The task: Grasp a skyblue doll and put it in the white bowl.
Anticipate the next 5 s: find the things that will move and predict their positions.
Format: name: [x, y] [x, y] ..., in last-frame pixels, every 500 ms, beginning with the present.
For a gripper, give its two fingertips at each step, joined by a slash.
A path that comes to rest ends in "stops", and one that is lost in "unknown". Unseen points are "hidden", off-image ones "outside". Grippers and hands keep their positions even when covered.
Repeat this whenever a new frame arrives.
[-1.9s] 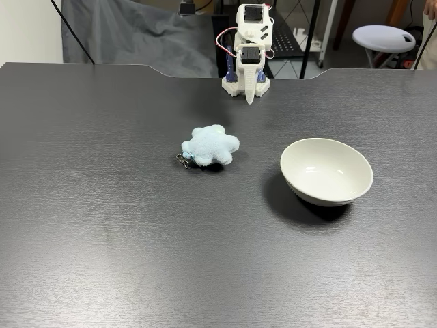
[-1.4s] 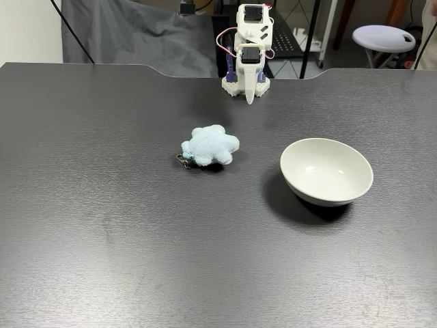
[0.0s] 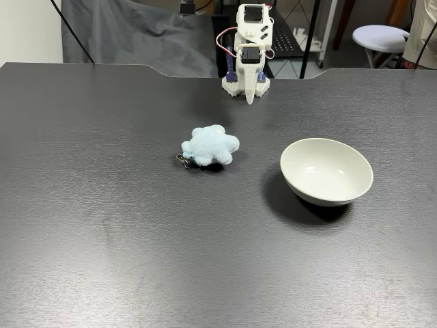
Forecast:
gripper: [249, 105]/[249, 104] [249, 104]/[249, 104] [250, 104]/[250, 104] [241, 57]/[240, 56] [195, 80]/[193, 81] [185, 104]/[182, 104] [196, 113]/[198, 115] [215, 120]/[225, 124] [216, 120]/[232, 127] [207, 112]/[242, 130] [192, 122]/[225, 139]

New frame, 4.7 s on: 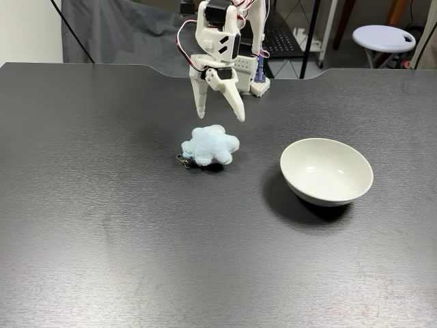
sky blue plush doll: [210, 146] [210, 145] [210, 144] [208, 145] [211, 147] [211, 148] [210, 148] [210, 148] [209, 146] [204, 142] [189, 136]
gripper: [202, 115]/[238, 132] [197, 125]/[229, 144] [199, 132]/[229, 153] [194, 131]/[221, 154] [187, 128]/[211, 152] [195, 137]/[225, 157] [191, 146]/[221, 167] [191, 146]/[221, 167] [196, 142]/[225, 164] [197, 148]/[209, 157] [187, 148]/[194, 154]

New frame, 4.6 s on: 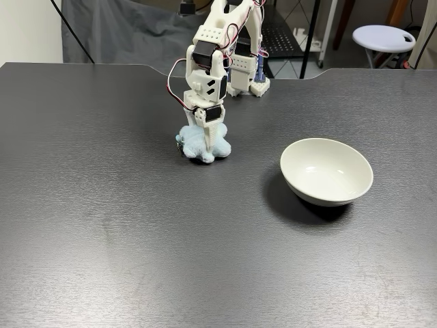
sky blue plush doll: [203, 141] [186, 134] [272, 103] [324, 94] [335, 105] [345, 115] [341, 122] [329, 143] [323, 174] [327, 184] [328, 184]
gripper: [197, 148]/[206, 155] [180, 145]/[183, 151] [261, 115]/[271, 116] [339, 85]/[354, 80] [355, 97]/[370, 91] [341, 132]/[356, 129] [343, 132]/[358, 128] [321, 141]/[353, 139] [322, 140]/[357, 138] [278, 83]/[294, 56] [267, 28]/[273, 3]

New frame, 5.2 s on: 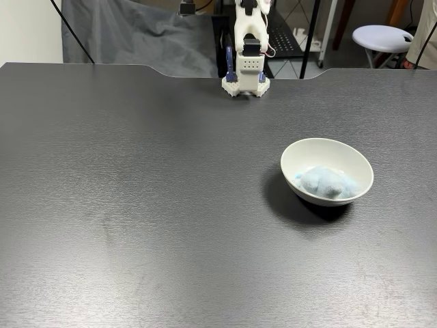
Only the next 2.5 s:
gripper: [265, 17]/[267, 8] [261, 61]/[261, 60] [254, 82]/[254, 81] [253, 90]/[254, 90] [253, 102]/[252, 102] [252, 103]/[252, 102]

